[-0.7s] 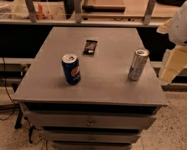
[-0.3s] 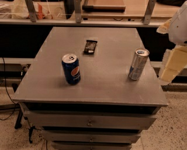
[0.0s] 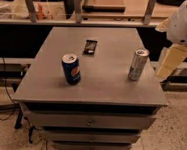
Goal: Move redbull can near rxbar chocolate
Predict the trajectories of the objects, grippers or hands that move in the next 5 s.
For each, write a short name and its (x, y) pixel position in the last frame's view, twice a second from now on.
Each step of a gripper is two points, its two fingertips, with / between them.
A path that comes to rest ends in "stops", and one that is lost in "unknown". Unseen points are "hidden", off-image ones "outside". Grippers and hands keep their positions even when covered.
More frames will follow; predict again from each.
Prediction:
silver Red Bull can: (138, 64) (138, 64) (138, 64) (138, 64) (138, 64) (138, 64) (138, 64) (138, 63) (139, 60) (136, 54) (124, 44)
robot gripper: (158, 79)/(156, 29) (153, 74)/(159, 30) (150, 73)/(157, 33) (147, 73)/(153, 38) (141, 75)/(148, 41) (138, 73)/(143, 44) (132, 67)/(135, 50) (132, 63)/(135, 50) (133, 60)/(136, 46) (130, 53)/(134, 39) (119, 42)/(124, 29)

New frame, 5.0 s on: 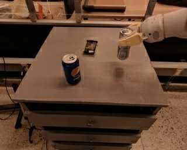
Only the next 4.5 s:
silver Red Bull can: (124, 44) (117, 40) (110, 35) (104, 33) (103, 35) (102, 37) stops
robot gripper: (119, 42)/(124, 29) (111, 38)/(116, 25) (103, 33)/(109, 22) (97, 31)/(103, 21) (96, 32)/(102, 22) (95, 34)/(101, 24) (94, 34)/(101, 25) (94, 37)/(102, 24) (94, 39)/(104, 22) (94, 41)/(105, 22)

